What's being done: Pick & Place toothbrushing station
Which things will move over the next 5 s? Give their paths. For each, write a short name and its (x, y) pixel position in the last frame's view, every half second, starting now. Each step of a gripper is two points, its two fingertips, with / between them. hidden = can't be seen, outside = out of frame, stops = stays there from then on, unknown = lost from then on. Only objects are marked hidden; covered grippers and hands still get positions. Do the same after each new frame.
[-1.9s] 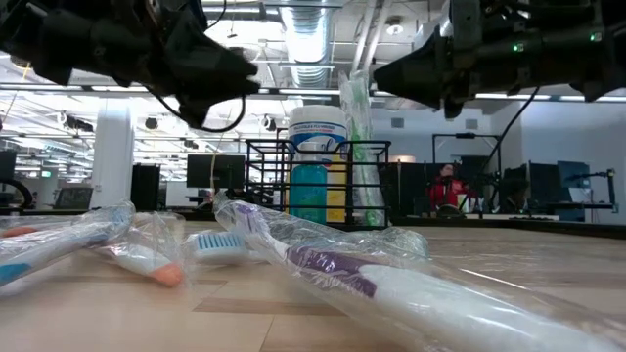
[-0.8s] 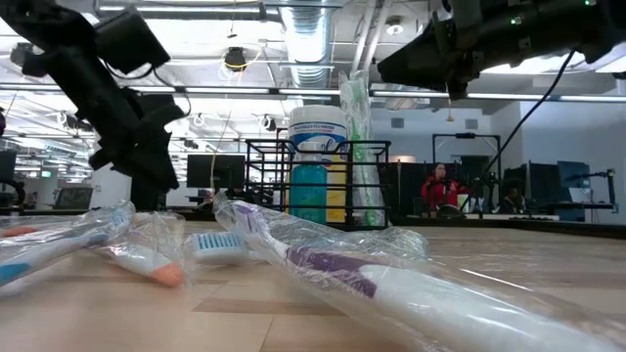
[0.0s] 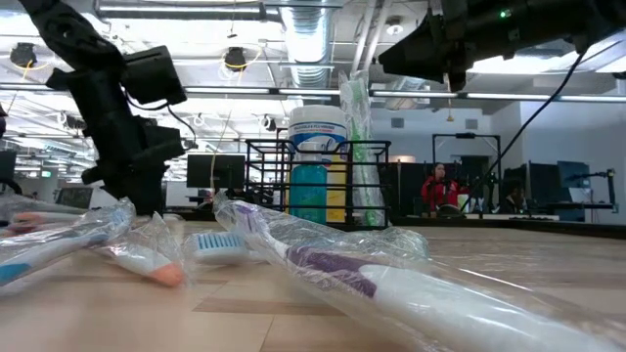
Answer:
wrapped white toothbrush with orange tip: (86, 218) (92, 218) (123, 206) (184, 157) (220, 126) (248, 107) (276, 88) (282, 80) (284, 102) (288, 121) (287, 129)
robot's left gripper: (150, 219)/(159, 218) (160, 226)/(161, 226) (177, 199)/(177, 199) (230, 135)/(230, 135) (257, 76)/(258, 75) (283, 43)/(283, 43) (297, 44)/(297, 44) (293, 49)/(293, 48) (297, 57)/(297, 56) (301, 77)/(301, 75) (301, 77)/(301, 74)
robot's right gripper: (378, 59)/(382, 67) (384, 67)/(387, 73) stops

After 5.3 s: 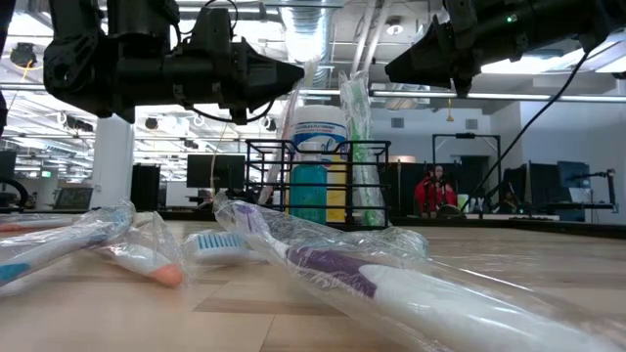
wrapped white and purple toothbrush: (76, 220) (76, 220) (76, 220) (76, 220) (76, 220) (76, 220) (76, 220) (76, 220) (76, 220) (88, 213) (123, 186)
robot's left gripper: (301, 78)/(302, 71) (300, 80)/(301, 70) (251, 120)/(254, 116) (187, 175)/(194, 175) (153, 195)/(161, 196) (130, 205)/(138, 207) (119, 209)/(126, 211) (115, 212)/(122, 214) (116, 213)/(117, 213) (123, 210)/(123, 210) (162, 171)/(162, 171)

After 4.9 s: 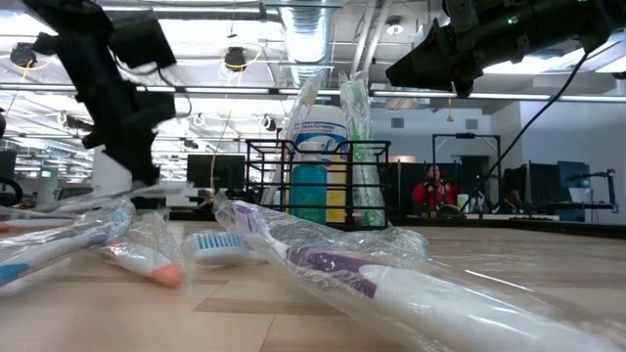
wrapped white and purple toothbrush: (111, 198) (170, 141) (209, 59) (219, 49) (243, 47) (265, 59) (281, 74) (283, 91) (283, 110) (282, 132) (281, 138)
robot's left gripper: (151, 183)/(151, 183) (200, 113)/(200, 113) (223, 16)/(223, 16) outside outside outside (277, 20)/(277, 20) (280, 36)/(280, 36) (284, 63)/(284, 63) (285, 82)/(285, 82) (279, 73)/(280, 64)

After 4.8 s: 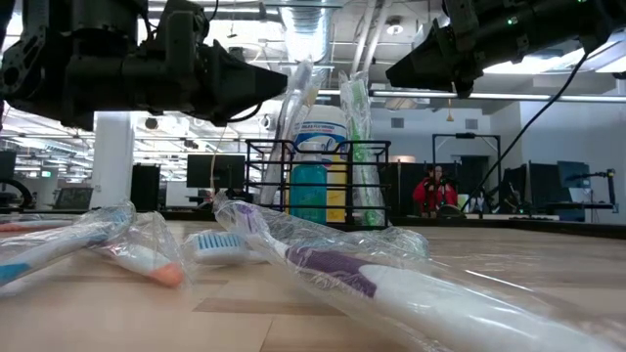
wrapped red-orange toothbrush: (57, 228) (57, 228) (57, 228) (57, 228) (57, 228) (57, 228) (57, 228) (57, 228) (57, 228) (57, 228) (129, 187)
robot's left gripper: (285, 84)/(285, 79) (253, 86)/(255, 78) (213, 132)/(218, 130) (190, 180)/(196, 179) (174, 190)/(180, 190) (142, 201)/(149, 203) (130, 207)/(138, 209) (116, 217)/(123, 219) (118, 218)/(120, 219) (120, 218)/(120, 218) (174, 174)/(174, 174)

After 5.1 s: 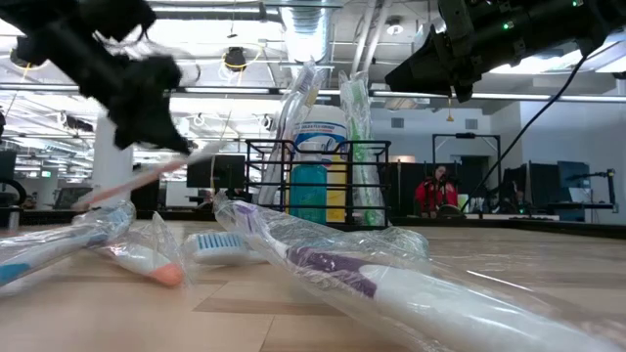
wrapped red-orange toothbrush: (148, 177) (214, 95) (248, 74) (266, 67) (272, 63) (276, 76) (279, 94) (279, 108) (277, 120) (274, 132) (277, 135)
robot's left gripper: (189, 153)/(189, 153) (237, 58)/(237, 58) (261, 40)/(261, 40) (273, 34)/(273, 34) (277, 21)/(277, 21) (283, 26)/(283, 26) (288, 49)/(288, 49) (292, 79)/(292, 79) (283, 92)/(283, 92) (276, 102)/(276, 102) (262, 111)/(260, 104)

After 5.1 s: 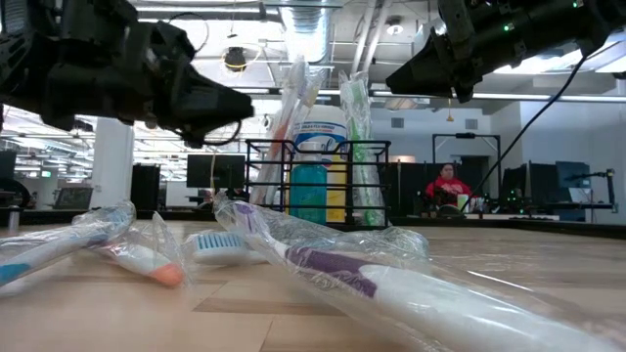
robot's left gripper: (253, 109)/(251, 102) (203, 133)/(199, 126) (164, 171)/(157, 164) (134, 193)/(119, 184) (135, 204)/(118, 197) (136, 203)/(119, 197) (134, 207)/(117, 201) (132, 223)/(119, 220) (134, 213)/(130, 211) (116, 218)/(107, 204) (136, 218)/(134, 201)

